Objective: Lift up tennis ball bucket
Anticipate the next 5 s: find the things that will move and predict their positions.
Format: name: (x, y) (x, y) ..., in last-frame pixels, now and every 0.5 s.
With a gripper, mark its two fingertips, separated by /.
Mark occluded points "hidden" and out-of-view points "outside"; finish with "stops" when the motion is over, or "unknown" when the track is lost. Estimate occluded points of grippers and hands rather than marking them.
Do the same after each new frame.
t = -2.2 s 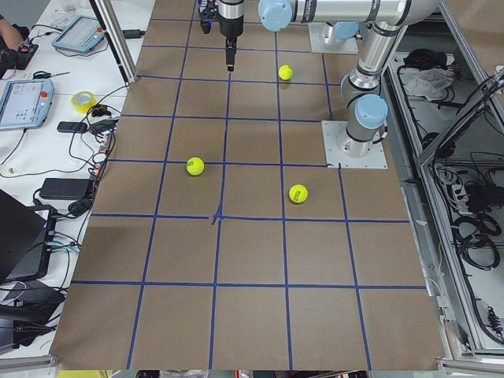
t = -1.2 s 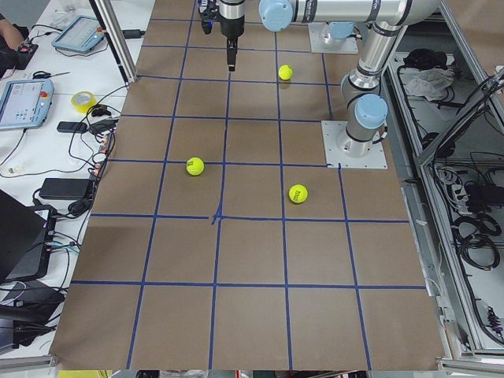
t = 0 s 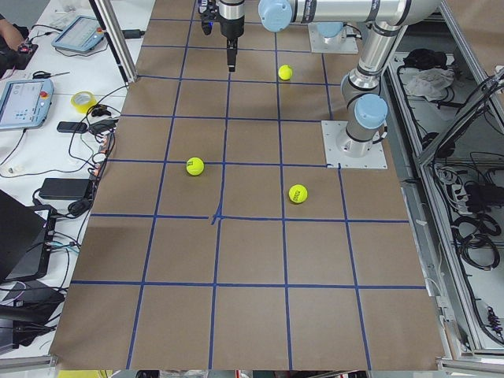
white and blue tennis ball can: hidden hidden hidden hidden hidden hidden hidden (210, 28) (215, 49) (224, 72) (232, 86)
robot's left gripper: (232, 72)/(233, 56) (232, 73)/(233, 56) (232, 73)/(232, 57) (231, 73)/(232, 57) (231, 73)/(232, 57) (231, 73)/(231, 57) (230, 77)/(230, 60) (228, 82)/(228, 65) (228, 92)/(226, 74) (229, 100)/(225, 82) (229, 101)/(225, 82)
robot's right gripper: (212, 5)/outside (213, 12)/(216, 3) (215, 15)/(218, 6) (216, 15)/(218, 7) (216, 15)/(217, 7) (213, 9)/(214, 1) (213, 14)/(208, 7) (219, 34)/(209, 29) (228, 52)/(214, 49) (234, 76)/(220, 75) (241, 90)/(226, 90)

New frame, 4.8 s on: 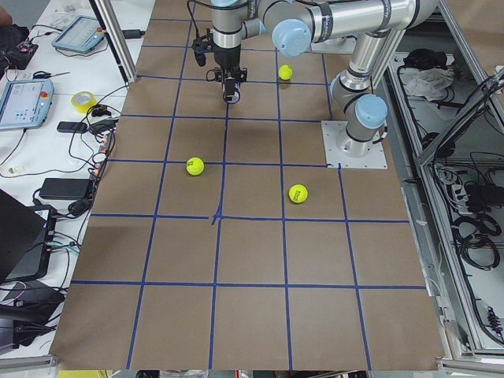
white and blue tennis ball can: (232, 86) (232, 87) (231, 89) (230, 91) (233, 92) (236, 91) stops
robot's left gripper: (229, 101)/(225, 82) (229, 101)/(225, 82) (229, 101)/(226, 82) (229, 101)/(226, 83) (230, 102)/(226, 83) (230, 101)/(226, 82) (230, 98)/(226, 78) (232, 98)/(229, 78) (228, 94)/(224, 72) (232, 97)/(228, 75) (238, 100)/(235, 80)
robot's right gripper: (239, 88)/(225, 88) (240, 90)/(226, 90) (240, 91)/(225, 91) (240, 90)/(222, 90) (233, 75)/(215, 74) (230, 38)/(212, 36) (235, 7)/(218, 5) outside outside outside outside

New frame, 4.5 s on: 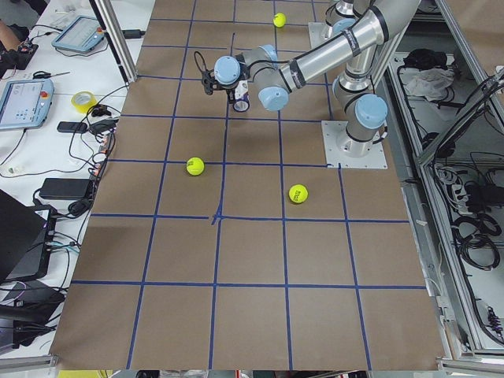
white and blue tennis ball can: (240, 91) (240, 91) (240, 91) (240, 91) (234, 89) (228, 87) (220, 85) (205, 83) (196, 85) stops
robot's left gripper: (232, 97)/(229, 75) (239, 101)/(236, 80) (242, 105)/(239, 85) (243, 104)/(240, 84) (243, 101)/(241, 86) (236, 94)/(235, 91) (214, 82)/(213, 81) (196, 71)/(196, 71) (189, 68)/(189, 68) (190, 68)/(190, 68) (193, 65)/(193, 65)

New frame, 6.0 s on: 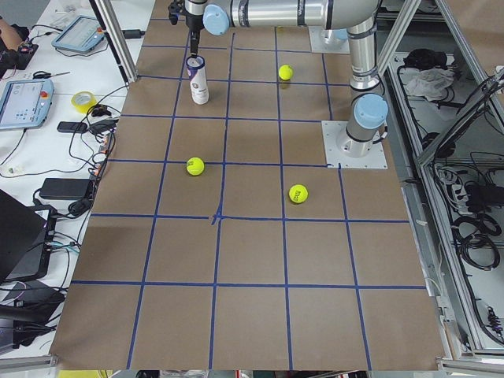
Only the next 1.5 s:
robot's left gripper: (194, 58)/(195, 43) (198, 54)/(198, 38) (212, 62)/(212, 45) (220, 71)/(220, 54)

